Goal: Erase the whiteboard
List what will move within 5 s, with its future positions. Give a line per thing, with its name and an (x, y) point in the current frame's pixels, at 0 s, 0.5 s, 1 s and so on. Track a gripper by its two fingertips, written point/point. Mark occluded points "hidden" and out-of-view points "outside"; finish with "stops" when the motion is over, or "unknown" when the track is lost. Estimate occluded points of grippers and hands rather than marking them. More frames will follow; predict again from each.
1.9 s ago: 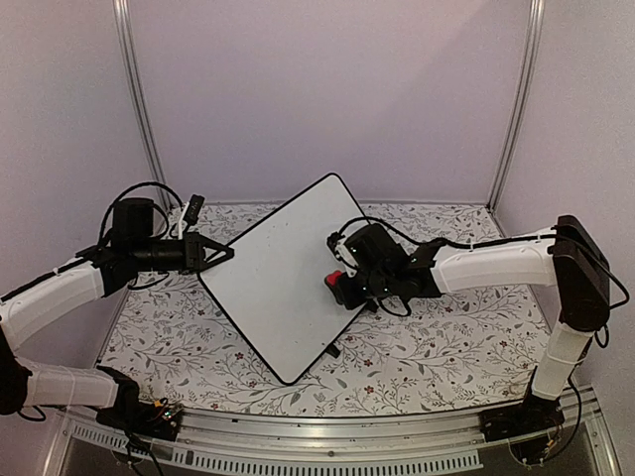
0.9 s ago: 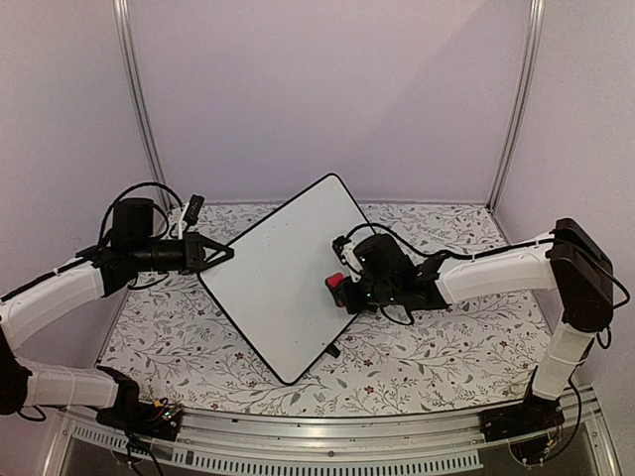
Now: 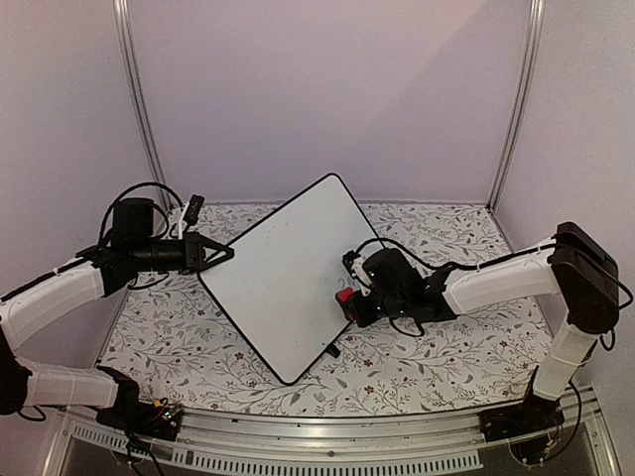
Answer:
red eraser: (347, 303) (353, 311) (350, 303) (346, 290) (345, 278) (347, 282) (351, 289) (354, 297) (356, 301) (356, 298) (356, 291)
robot's right gripper: (346, 306)/(353, 303) (351, 314)/(359, 311) (351, 311)/(359, 308) (345, 294)/(353, 290) (342, 277)/(350, 274) (346, 286)/(354, 283) (348, 292)/(355, 289) (352, 299)/(360, 296) (354, 304)/(361, 301) (354, 302)/(362, 300) (353, 289)/(361, 287)

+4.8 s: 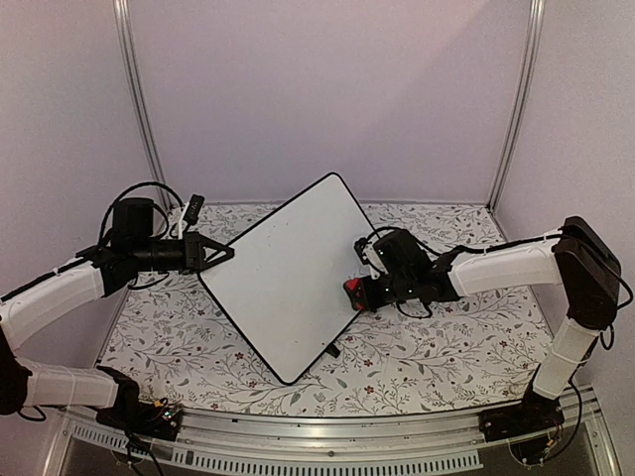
red eraser: (355, 294) (357, 286) (359, 279) (356, 291) (353, 304) (353, 308) (354, 293) (355, 279) (363, 291) (366, 290) (369, 284)
robot's right gripper: (354, 294)/(361, 292) (357, 281)/(364, 280) (356, 280)/(363, 279) (354, 286)/(361, 285) (351, 304)/(358, 302) (350, 312)/(358, 311) (352, 287)/(360, 285) (353, 278)/(361, 277) (358, 297)/(366, 296) (361, 305)/(368, 304) (367, 283)/(374, 283)

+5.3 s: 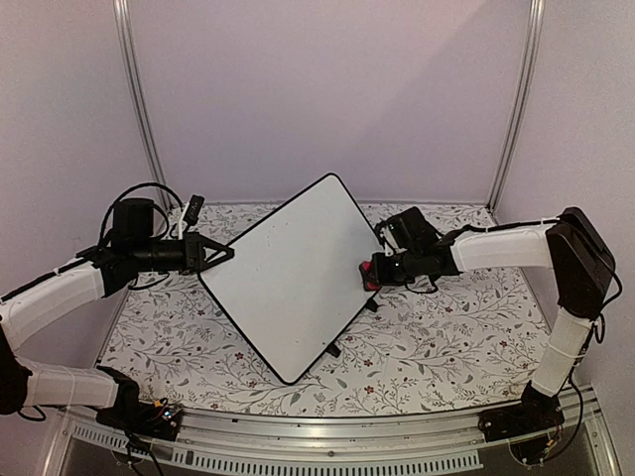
red eraser: (370, 276) (374, 270) (370, 279) (366, 288) (364, 298) (377, 290) (382, 278) (379, 279) (369, 284) (357, 294) (349, 263)
robot's right gripper: (368, 275)/(375, 275) (369, 270)/(376, 270) (366, 282)/(373, 282) (361, 291)/(368, 290) (358, 301)/(365, 300) (373, 289)/(380, 290) (378, 278)/(385, 279) (373, 279)/(379, 282) (364, 284)/(371, 286) (353, 295)/(360, 296) (344, 253)/(352, 253)

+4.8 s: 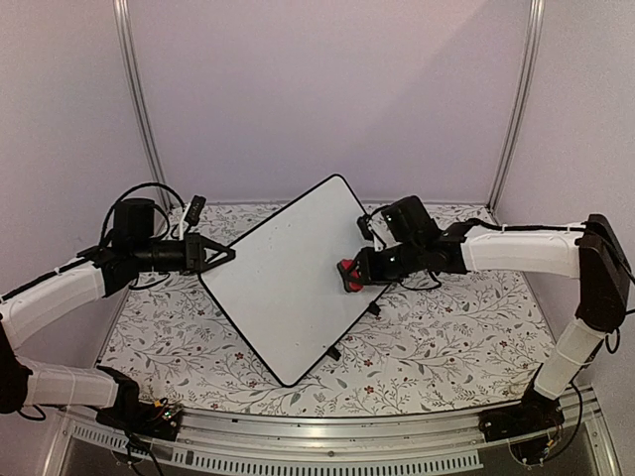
black-framed whiteboard: (303, 276) (303, 276) (303, 277) (303, 277) (303, 277) (303, 277) (303, 277) (303, 277) (303, 277) (303, 275) (303, 259)
red eraser: (350, 275) (346, 240) (357, 254) (414, 271) (420, 280) (408, 283) (400, 290) (391, 297) (384, 305) (381, 312) (373, 303)
robot's left gripper: (233, 254)/(234, 254) (234, 255)/(234, 255) (231, 257)/(237, 254) (217, 250)/(231, 244) (215, 249)/(229, 243) (215, 249)/(229, 243) (214, 249)/(228, 242) (214, 249)/(228, 242) (209, 246)/(224, 239) (207, 246)/(222, 237) (194, 243)/(211, 232)
robot's right gripper: (346, 276)/(353, 277) (341, 243)/(349, 240) (353, 254)/(361, 251) (417, 268)/(425, 267) (414, 280)/(445, 286) (402, 281)/(433, 286) (403, 281)/(434, 285) (399, 269)/(428, 271) (373, 309)/(392, 296) (373, 316)/(382, 308) (372, 307)/(375, 305)

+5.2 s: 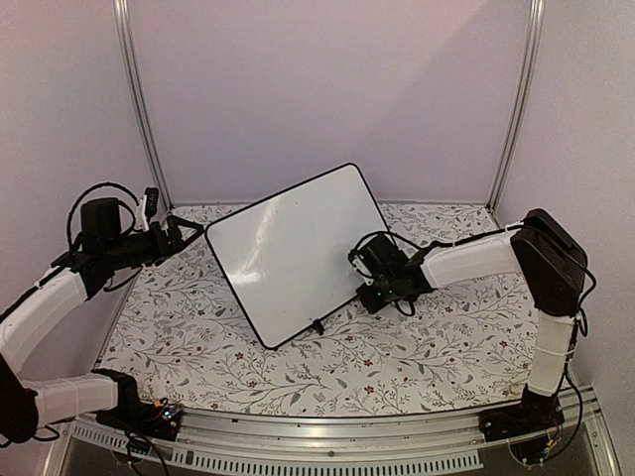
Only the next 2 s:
black-framed whiteboard: (303, 251) (377, 213) (420, 212) stops
red eraser: (369, 298) (411, 288) (414, 288) (409, 287) hidden
robot's left gripper: (183, 241)/(202, 229) (179, 241)/(198, 228) (178, 241)/(198, 227) (177, 241)/(197, 227) (207, 267)/(227, 268)
robot's right gripper: (369, 295)/(373, 293) (411, 273)/(415, 273) (436, 280)/(444, 282) (425, 278)/(462, 286) (369, 313)/(415, 300)

